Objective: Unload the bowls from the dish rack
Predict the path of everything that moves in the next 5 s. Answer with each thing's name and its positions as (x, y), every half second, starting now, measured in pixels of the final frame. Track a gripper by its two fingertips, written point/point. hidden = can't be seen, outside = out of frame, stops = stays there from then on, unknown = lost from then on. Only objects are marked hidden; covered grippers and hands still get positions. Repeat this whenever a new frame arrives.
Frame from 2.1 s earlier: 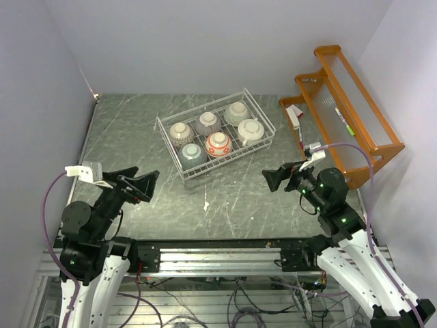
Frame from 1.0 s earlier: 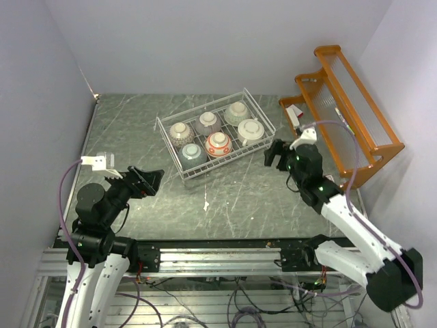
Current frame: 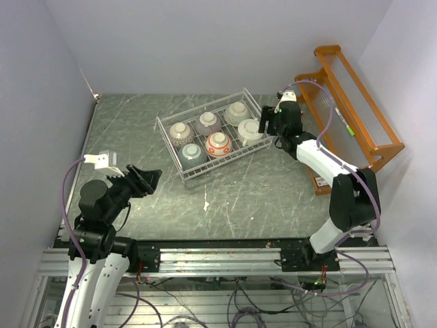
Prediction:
white wire dish rack: (216, 134) (216, 134) (216, 134) (213, 137) (195, 139) (186, 141) (182, 141) (182, 141) (182, 141) (182, 141) (188, 141)
orange floral bowl: (218, 144) (218, 144) (218, 144) (215, 148) (195, 150) (185, 152) (182, 153) (182, 153) (182, 153) (182, 153) (187, 152)
purple-grey striped bowl: (208, 124) (208, 124) (208, 124) (207, 126) (193, 127) (185, 129) (182, 130) (182, 130) (182, 130) (182, 130) (188, 129)
brown patterned bowl: (181, 135) (181, 135) (181, 135) (179, 135) (163, 133) (155, 133) (153, 133) (153, 133) (153, 133) (153, 133) (158, 132)
pale green bowl: (237, 113) (237, 113) (237, 113) (237, 117) (225, 124) (219, 127) (216, 128) (216, 128) (216, 128) (216, 128) (222, 128)
blue-grey bowl: (192, 156) (192, 156) (192, 156) (187, 158) (166, 156) (155, 156) (152, 156) (152, 156) (152, 156) (152, 156) (157, 155)
white bowl with handles: (251, 131) (251, 131) (251, 131) (249, 136) (231, 143) (222, 148) (218, 150) (218, 150) (218, 150) (218, 150) (224, 148)
robot's right gripper: (260, 123)/(278, 123) (263, 123)/(272, 123) (268, 123)/(271, 123) (267, 130)/(269, 129) (247, 139)/(249, 139) (230, 147)/(236, 147) (222, 119)/(235, 118) (227, 119)/(233, 119) (231, 118)/(232, 118) (230, 124)/(232, 124) (235, 123)/(237, 123)

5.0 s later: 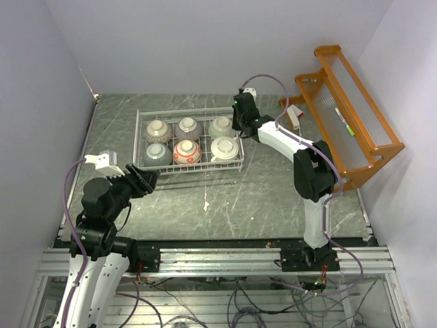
white wire dish rack: (188, 141) (201, 139) (203, 138) (203, 137) (203, 137) (203, 137) (203, 137) (203, 137) (200, 136) (197, 135) (195, 135)
orange floral bowl: (187, 152) (199, 150) (202, 148) (202, 148) (202, 148) (202, 148) (202, 148) (202, 148) (199, 147) (197, 147) (195, 146)
purple-grey striped bowl: (188, 129) (203, 127) (205, 126) (205, 126) (205, 126) (205, 126) (205, 126) (204, 126) (202, 125) (199, 125) (197, 124)
brown patterned bowl: (158, 132) (173, 127) (175, 127) (175, 126) (175, 126) (175, 126) (175, 126) (174, 126) (172, 126) (169, 125) (167, 125)
pale green bowl: (223, 128) (236, 128) (238, 127) (238, 127) (238, 127) (238, 127) (238, 127) (238, 127) (235, 126) (232, 125) (229, 124)
blue-grey bowl: (157, 155) (171, 150) (172, 149) (173, 149) hidden hidden hidden hidden hidden hidden (164, 148)
white bowl with handles: (225, 148) (237, 148) (239, 147) (240, 147) (240, 147) (240, 147) (240, 147) (239, 147) (236, 146) (234, 145) (231, 144)
robot's left gripper: (146, 173)/(158, 170) (146, 173)/(158, 170) (140, 175)/(158, 169) (143, 171)/(162, 163) (169, 145)/(191, 142) (181, 141)/(204, 141) (179, 141)/(201, 140) (179, 144)/(200, 143) (178, 143)/(200, 143) (179, 141)/(200, 141) (180, 133)/(202, 133)
robot's right gripper: (236, 123)/(239, 123) (251, 124)/(253, 124) (252, 121)/(257, 122) (263, 110)/(285, 114) (261, 148)/(281, 147) (260, 161)/(275, 161) (254, 145)/(265, 145) (252, 139)/(254, 139) (242, 136)/(246, 136) (240, 141)/(253, 141) (251, 156)/(265, 155)

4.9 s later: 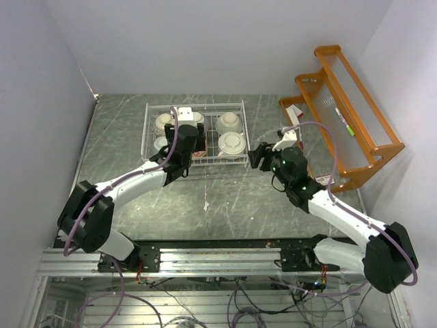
orange floral bowl: (195, 146) (195, 146) (195, 146) (195, 146) (195, 146) (195, 146) (195, 146) (195, 142) (196, 138) (196, 134) (205, 133)
robot's left gripper: (179, 136)/(200, 135) (186, 135)/(208, 137) (186, 137)/(207, 140) (183, 139)/(203, 141) (185, 138)/(202, 139) (188, 136)/(201, 137) (187, 137)/(199, 138) (186, 137)/(198, 138) (186, 133)/(199, 134) (189, 123)/(202, 123) (194, 121)/(207, 121)
robot's right gripper: (249, 151)/(263, 151) (255, 160)/(269, 159) (254, 162)/(268, 161) (253, 162)/(267, 162) (253, 163)/(267, 162) (252, 163)/(266, 162) (250, 163)/(264, 162) (246, 162)/(260, 161) (245, 162)/(258, 160) (244, 162)/(258, 160) (239, 161)/(252, 158)

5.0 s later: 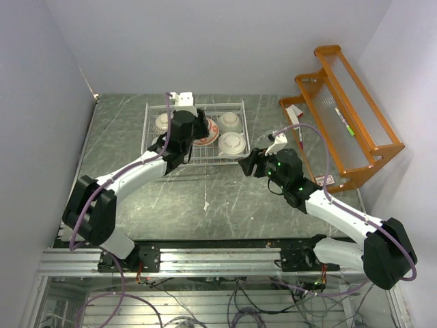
orange floral bowl: (205, 133) (209, 138) (212, 138) (214, 139) (217, 140) (216, 139) (215, 139) (241, 137) (266, 139) (283, 171) (284, 180)
robot's left gripper: (194, 121)/(207, 121) (197, 129)/(208, 127) (198, 128)/(207, 124) (203, 129)/(210, 126) (205, 132)/(212, 128) (207, 131)/(213, 128) (201, 132)/(208, 128) (187, 132)/(201, 129) (180, 145)/(197, 142) (181, 149)/(199, 147) (181, 151)/(199, 149)
robot's right gripper: (239, 160)/(252, 158) (228, 157)/(238, 155) (220, 154)/(227, 152) (218, 151)/(224, 149) (215, 146)/(220, 143) (216, 144)/(217, 143) (213, 144)/(214, 144) (225, 139)/(226, 139) (256, 147)/(258, 146) (275, 170)/(276, 169) (272, 182)/(273, 182)

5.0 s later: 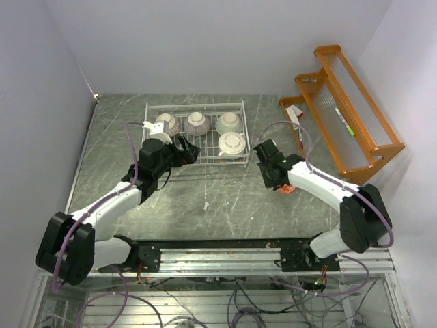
orange floral bowl: (284, 180) (280, 174) stops
purple-grey striped bowl: (197, 124) (197, 124) (197, 124) (197, 124) (197, 124) (197, 124) (197, 124) (197, 124) (197, 124) (197, 120) (200, 113)
robot's left gripper: (181, 151)/(199, 149) (181, 151)/(199, 150) (181, 152)/(199, 150) (178, 128)/(198, 125) (185, 113)/(206, 113) (187, 116)/(205, 117) (189, 115)/(204, 116) (192, 114)/(203, 114) (192, 113)/(203, 114) (191, 109)/(202, 110) (192, 101)/(204, 101)
robot's right gripper: (271, 182)/(273, 182) (268, 183)/(274, 181) (268, 168)/(278, 166) (263, 157)/(277, 156) (259, 156)/(273, 154) (259, 156)/(273, 154) (258, 156)/(272, 154) (258, 156)/(272, 154) (257, 156)/(271, 154) (257, 156)/(271, 154) (252, 158)/(265, 156)

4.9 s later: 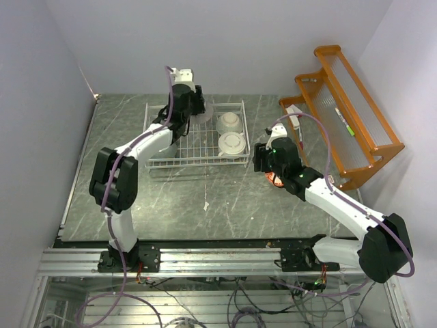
purple-grey striped bowl: (200, 112) (202, 122) (206, 124) (211, 125) (214, 128) (215, 128) (216, 129) (216, 129) (217, 129) (229, 119) hidden
robot's left gripper: (192, 100)/(204, 100) (192, 112)/(202, 110) (199, 116)/(207, 113) (202, 117)/(208, 114) (205, 120)/(209, 116) (205, 120)/(209, 117) (206, 120)/(210, 118) (207, 121)/(212, 119) (199, 117)/(207, 115) (180, 123)/(196, 121) (173, 137)/(192, 135)
robot's right gripper: (254, 158)/(267, 156) (233, 154)/(244, 151) (216, 146)/(228, 143) (216, 138)/(226, 135) (221, 131)/(226, 128) (220, 129)/(221, 127) (218, 127)/(219, 126) (218, 128)/(218, 128) (218, 129)/(218, 129) (224, 121)/(225, 121) (259, 141)/(260, 141)

